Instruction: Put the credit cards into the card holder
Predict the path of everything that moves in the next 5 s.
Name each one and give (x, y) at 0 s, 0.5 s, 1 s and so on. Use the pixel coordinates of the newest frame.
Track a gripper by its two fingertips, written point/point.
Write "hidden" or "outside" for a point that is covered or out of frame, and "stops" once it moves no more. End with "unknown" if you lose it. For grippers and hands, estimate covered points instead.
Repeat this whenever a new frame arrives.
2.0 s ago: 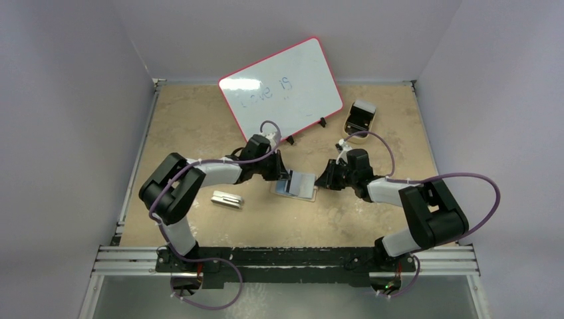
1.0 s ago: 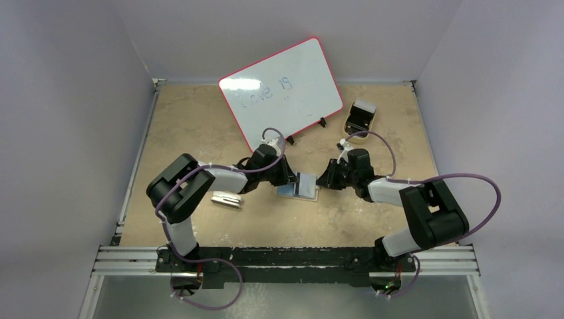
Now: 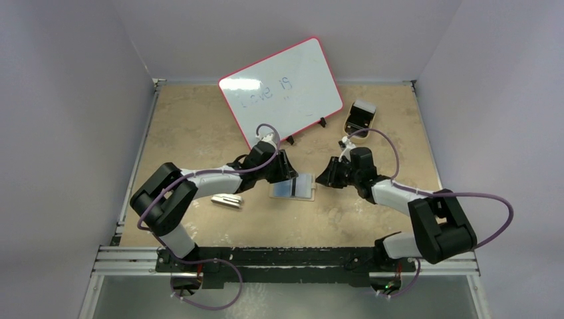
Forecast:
robot's left gripper: (289, 176)/(297, 174) (289, 179)/(297, 177) (296, 181)/(303, 178) (303, 181)/(310, 177) (292, 182)/(301, 179) (293, 184)/(302, 181) (300, 187)/(308, 183) (292, 181)/(301, 177) (272, 167)/(286, 164) (244, 169)/(260, 171) (227, 172)/(244, 174)
robot's right gripper: (316, 179)/(319, 180) (315, 180)/(318, 180) (314, 182)/(316, 183) (313, 183)/(315, 183) (313, 183)/(316, 183) (313, 183)/(316, 183) (314, 182)/(316, 182) (315, 176)/(319, 176) (325, 129)/(338, 127) (353, 112)/(367, 106) (360, 108)/(370, 101)

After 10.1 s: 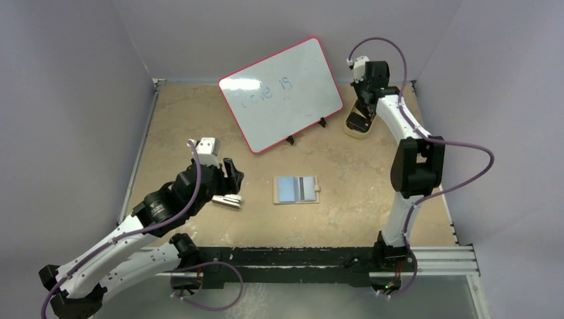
black credit card: (360, 106) (333, 119) (301, 154) (297, 175) (297, 183) (297, 184) stops
robot's left gripper: (224, 172)/(242, 173) (234, 175)/(248, 175) (255, 182)/(256, 182) (267, 190)/(268, 190) (274, 191)/(275, 191) stops
robot's right gripper: (366, 98)/(366, 98) (328, 116)/(328, 116) (302, 158)/(302, 158) (302, 172)/(302, 172) (302, 178)/(302, 178) (302, 179)/(302, 179) (304, 178)/(304, 178) (304, 179)/(304, 179) (305, 180)/(305, 180) (304, 183)/(304, 183) (302, 184)/(303, 184)

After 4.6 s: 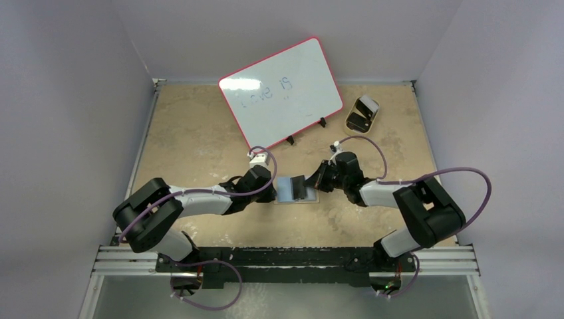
black credit card: (299, 187) (299, 188) (299, 188) (298, 189) (292, 189) (287, 189) stops
robot's left gripper: (275, 193)/(276, 193) (276, 192)/(276, 192) (275, 192)/(276, 192) (276, 192)/(276, 192) (277, 192)/(277, 192) (277, 193)/(278, 193) (272, 189)/(275, 189) (276, 183)/(284, 181) stops
robot's right gripper: (304, 183)/(304, 183) (302, 184)/(303, 184) (300, 179)/(306, 181) (299, 178)/(305, 180) (295, 182)/(300, 184) (289, 187)/(293, 189) (292, 185)/(298, 186) (299, 187)/(302, 188) stops

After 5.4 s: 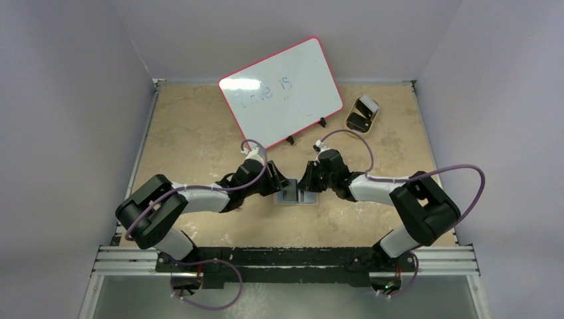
black credit card: (290, 189) (293, 189) (297, 189) (303, 190) stops
robot's left gripper: (282, 185)/(290, 182) (287, 183)/(295, 180) (292, 184)/(300, 180) (300, 182)/(308, 179) (286, 180)/(298, 177) (245, 169)/(263, 170) (229, 171)/(248, 172) stops
robot's right gripper: (298, 186)/(299, 186) (299, 185)/(301, 185) (312, 175)/(317, 175) (335, 145)/(343, 146) (348, 121)/(361, 120) (357, 112)/(372, 108) (366, 103)/(379, 97) (367, 110)/(377, 103) (370, 107)/(378, 101) (372, 104)/(375, 102) (373, 99)/(373, 99)

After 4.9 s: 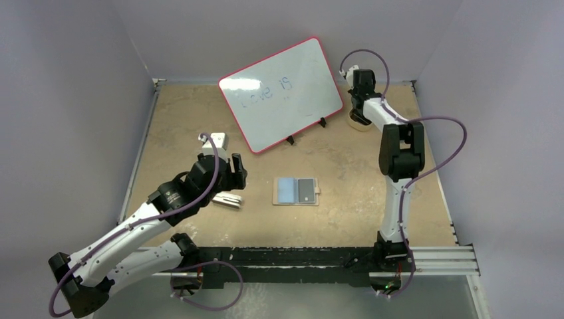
black credit card: hidden hidden (338, 117) (313, 159) (305, 177) (303, 179) (303, 185) (300, 189) (298, 190) (294, 191) (292, 191)
robot's left gripper: (226, 171)/(245, 171) (228, 172)/(247, 172) (240, 173)/(255, 173) (256, 179)/(266, 178) (268, 186)/(269, 186) (276, 188)/(277, 188) (273, 195)/(274, 195) stops
robot's right gripper: (373, 100)/(373, 100) (366, 107)/(366, 107) (342, 121)/(342, 121) (316, 164)/(316, 164) (309, 179)/(309, 179) (307, 182)/(307, 182) (306, 188)/(306, 188) (304, 190)/(304, 190) (302, 193)/(302, 193) (300, 194)/(300, 194) (294, 192)/(295, 193)

